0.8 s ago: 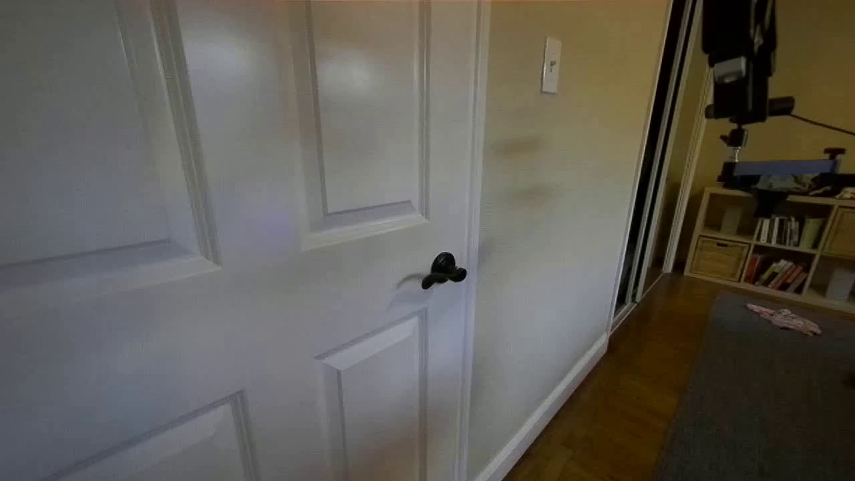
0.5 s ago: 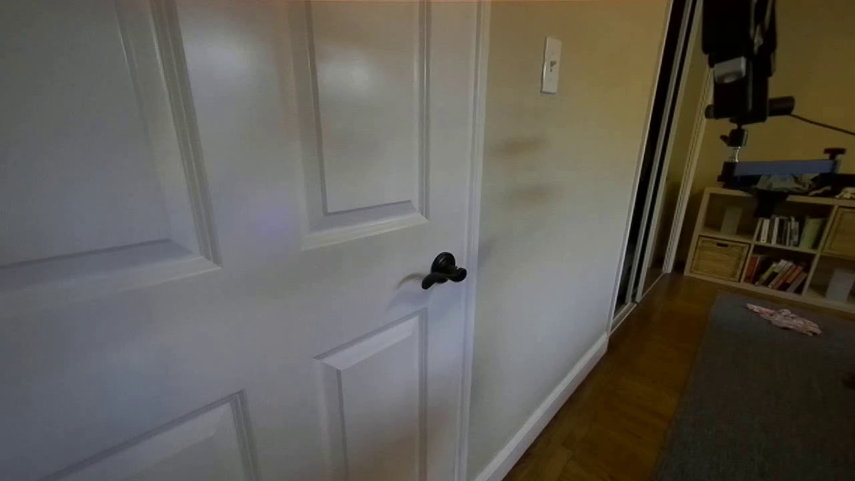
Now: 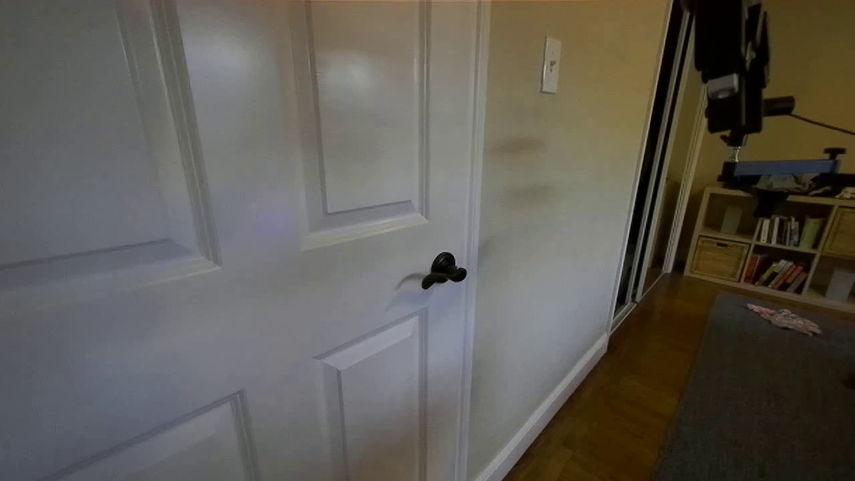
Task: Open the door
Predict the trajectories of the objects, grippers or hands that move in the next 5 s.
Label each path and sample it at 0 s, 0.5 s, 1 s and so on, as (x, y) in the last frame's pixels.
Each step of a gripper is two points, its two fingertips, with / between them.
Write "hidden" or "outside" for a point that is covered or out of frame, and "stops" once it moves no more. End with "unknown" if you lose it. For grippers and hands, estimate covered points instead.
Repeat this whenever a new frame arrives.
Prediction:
gripper: (743, 135)/(727, 130) (681, 216)/(633, 226) (616, 246)/(557, 253) (611, 246)/(551, 253) (576, 285)/(512, 286) (514, 309)/(457, 294) (470, 286)/(430, 259) (467, 288)/(434, 259) (469, 291)/(438, 262) (457, 297)/(428, 270) (443, 296)/(429, 282)

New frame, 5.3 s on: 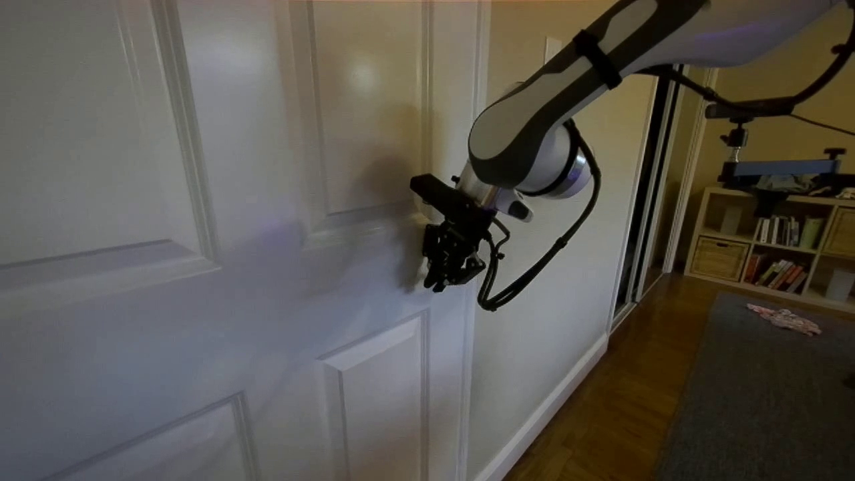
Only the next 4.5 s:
white panelled door: (236, 238) (244, 239) (255, 242) (272, 245) (290, 247) (297, 249) (298, 249) (296, 248) (291, 247) (286, 246)
gripper: (437, 292)/(429, 284) (445, 300)/(442, 297) (465, 311)/(462, 308) (504, 341)/(484, 325) (577, 383)/(519, 350) (590, 379)/(523, 350) (567, 343)/(499, 322) (477, 265)/(394, 226) (574, 249)/(498, 228) (632, 230)/(555, 220)

